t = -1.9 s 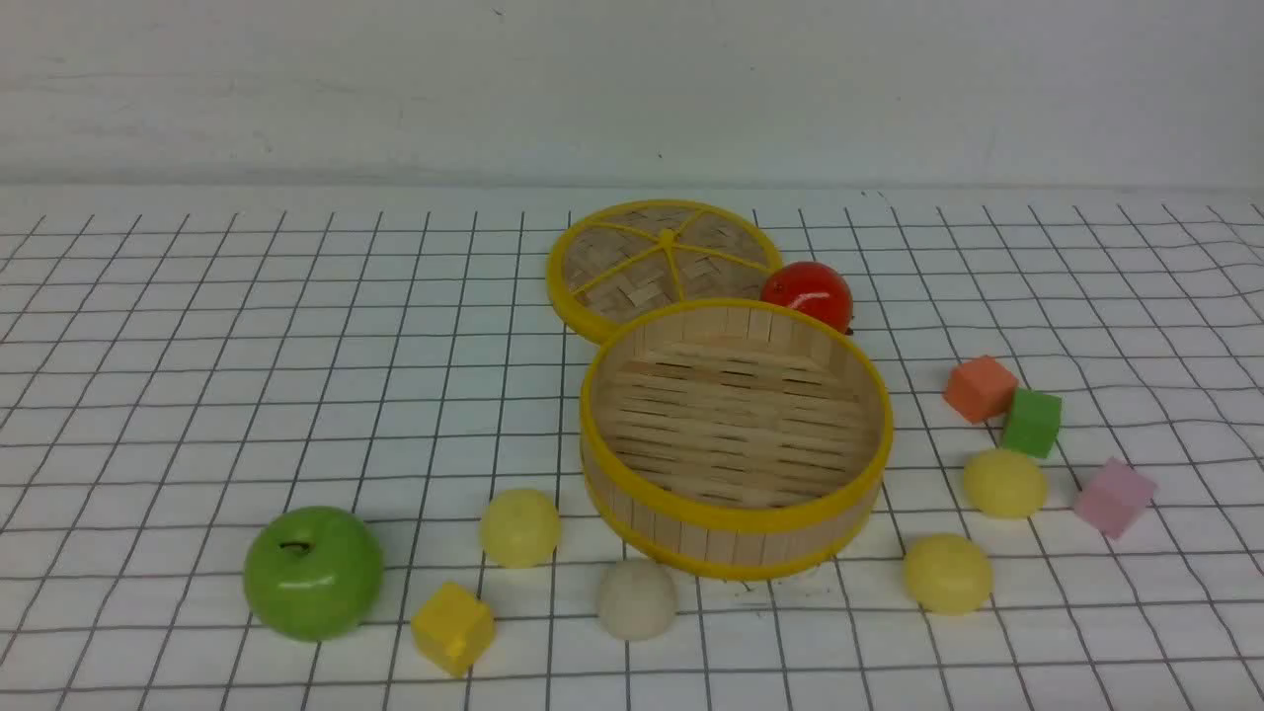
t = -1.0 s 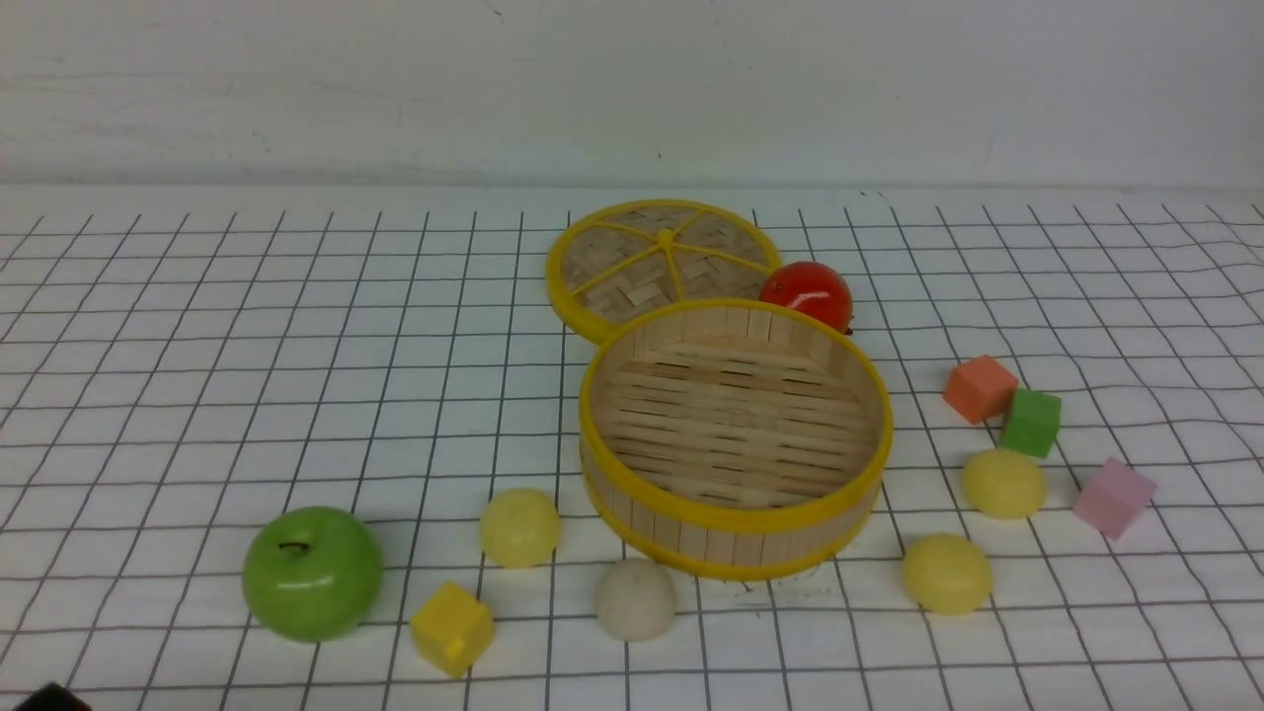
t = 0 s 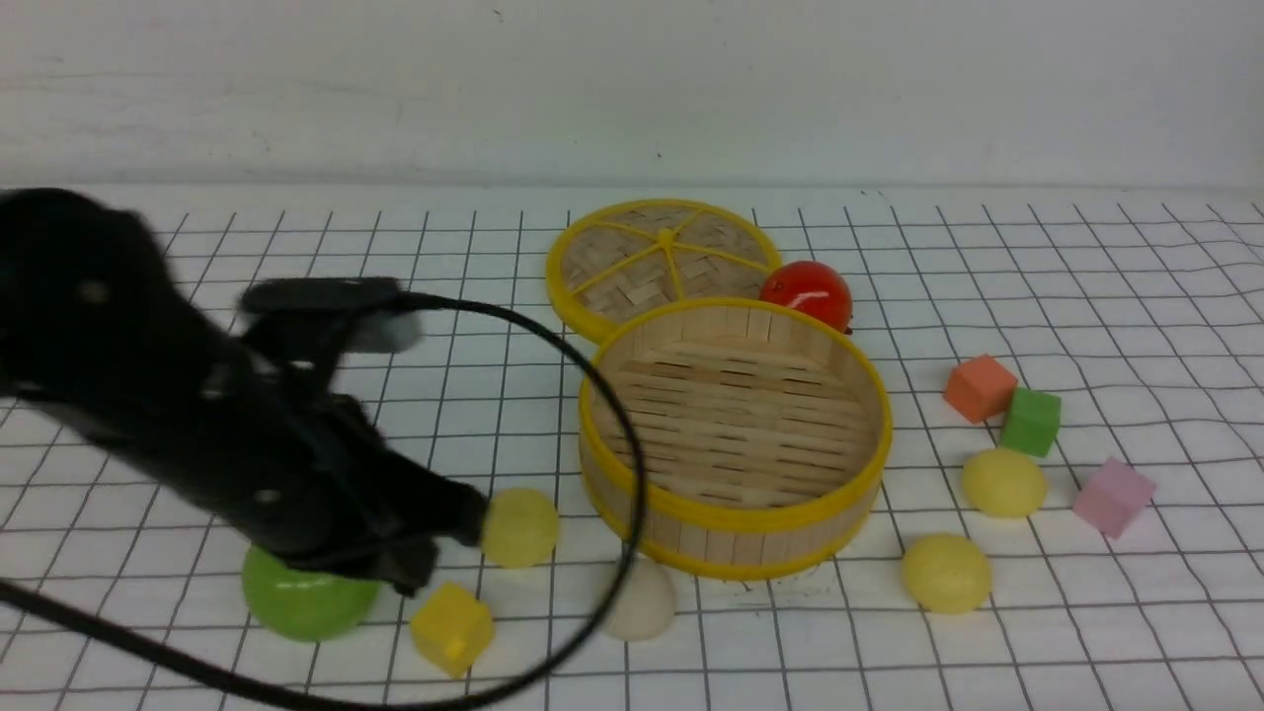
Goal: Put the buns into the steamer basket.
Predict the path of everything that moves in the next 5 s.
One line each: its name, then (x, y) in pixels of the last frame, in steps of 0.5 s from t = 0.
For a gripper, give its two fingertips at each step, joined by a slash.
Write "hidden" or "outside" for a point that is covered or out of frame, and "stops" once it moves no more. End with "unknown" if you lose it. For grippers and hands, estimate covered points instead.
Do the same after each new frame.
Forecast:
yellow bun: (521, 527) (521, 527) (521, 527) (521, 527) (521, 527) (525, 504) (603, 443) (662, 425) stops
robot's left gripper: (420, 565)/(420, 565) (508, 504)/(524, 509) (511, 504)/(556, 515) (514, 513)/(552, 523) (510, 512)/(544, 524) (526, 510)/(526, 510) (629, 359)/(629, 359) (641, 393)/(683, 411) (603, 517)/(633, 532) (629, 568)/(670, 593) (633, 574)/(657, 589)

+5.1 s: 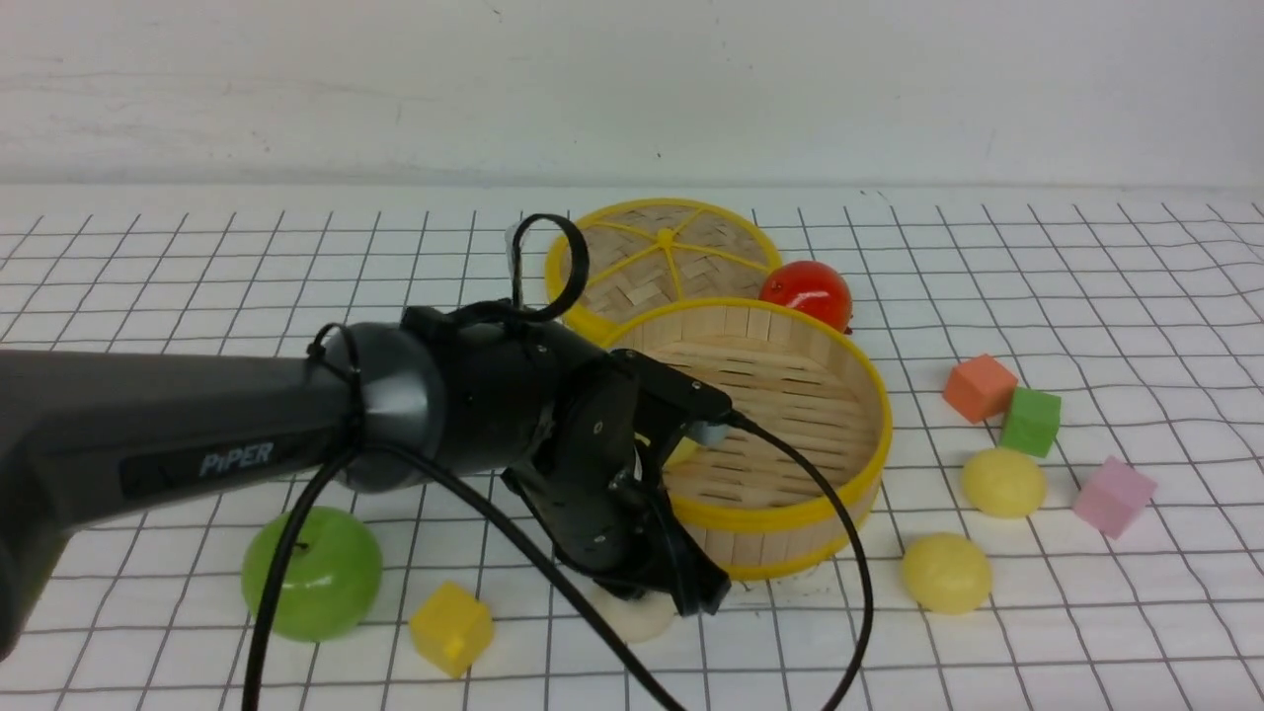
white bun: (636, 598) (691, 373) (679, 365) stops
robot's left gripper: (637, 578)/(648, 585) (695, 346)/(696, 346) (672, 348)/(696, 355) (635, 225)/(696, 239) (511, 172)/(511, 172) (282, 591)/(282, 591) (262, 620)/(262, 620) stops
robot's right gripper: outside outside outside outside outside outside outside outside (1052, 567)/(1071, 563) (936, 545)/(989, 540) (908, 564)/(950, 561)

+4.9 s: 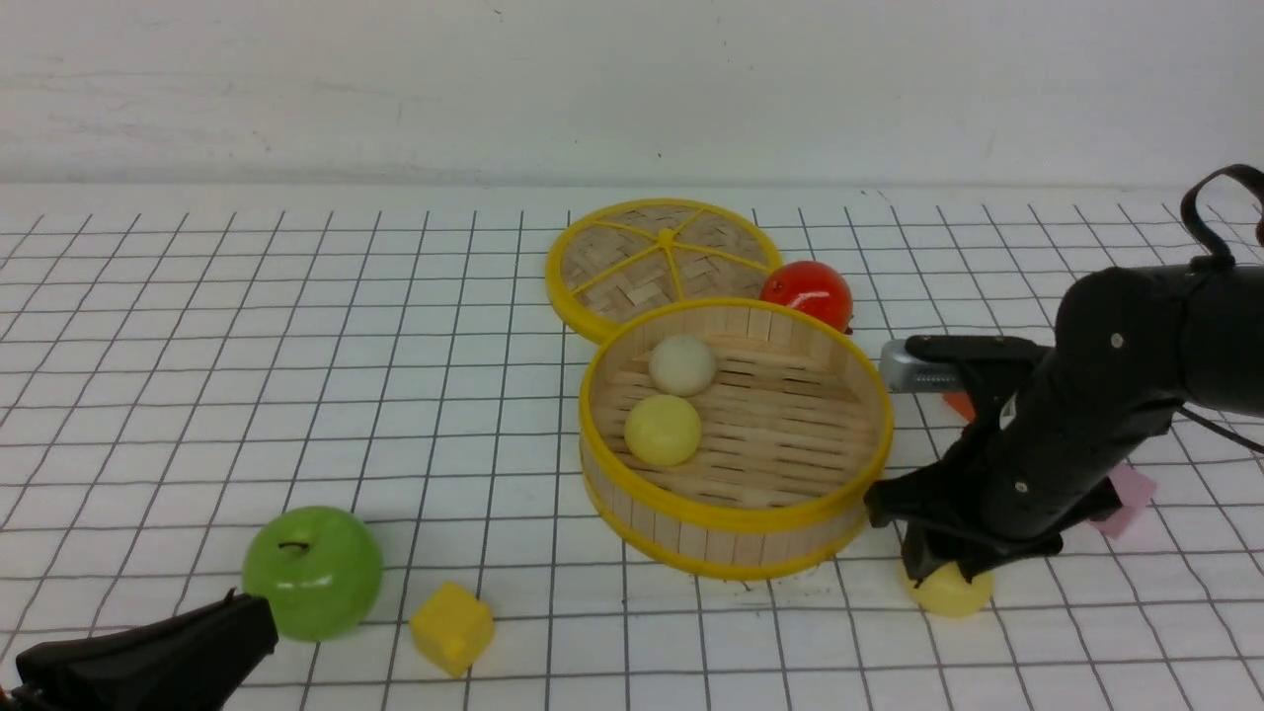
yellow bun: (948, 575) (944, 571) (945, 572) (947, 572) (949, 571) (905, 538) (830, 483) (772, 438) stops
yellow bun: hidden hidden hidden hidden hidden hidden hidden (1003, 482) (1003, 482) (1003, 482) (936, 429)
robot's right gripper: (905, 565)/(954, 563) (946, 549)/(946, 549) (962, 510)/(965, 509) (915, 548)/(962, 541) (932, 549)/(942, 548) (921, 424)/(925, 424) (785, 404)/(797, 403) (799, 341)/(870, 327) (985, 438)/(1029, 437) (980, 451)/(1023, 452) (993, 462)/(1006, 462)

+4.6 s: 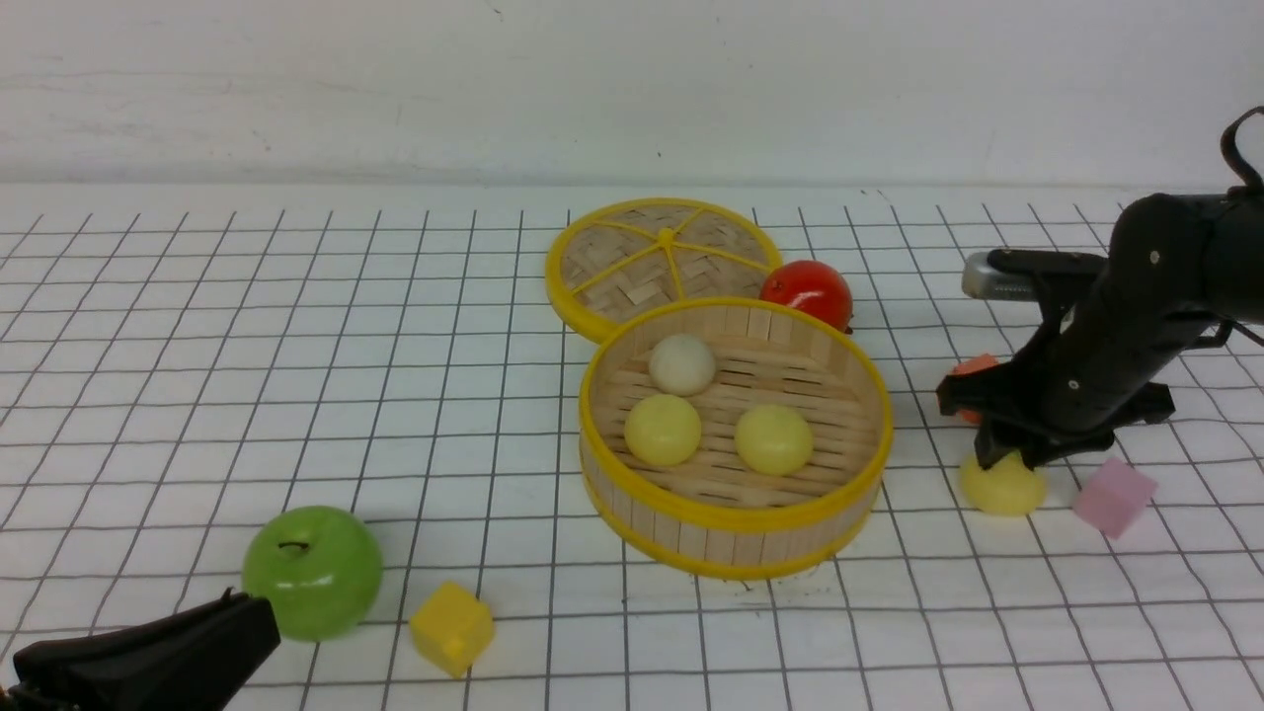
yellow bun: (1003, 482) (919, 415) (835, 349) (795, 332) (784, 347) (772, 363) stops
robot's left gripper: (258, 619)/(268, 622) (257, 619)/(268, 623) (257, 618)/(269, 623) (256, 618)/(270, 623) (254, 618)/(271, 624) (253, 617)/(272, 624) (253, 617)/(272, 624) (253, 618)/(273, 625) (255, 625)/(276, 633) (253, 624)/(276, 633) (9, 674)/(9, 674)
robot's right gripper: (977, 454)/(1020, 455) (1002, 457)/(1006, 457) (865, 299)/(868, 299) (772, 345)/(792, 344) (858, 269)/(913, 264) (1161, 449)/(1161, 449) outside outside stops

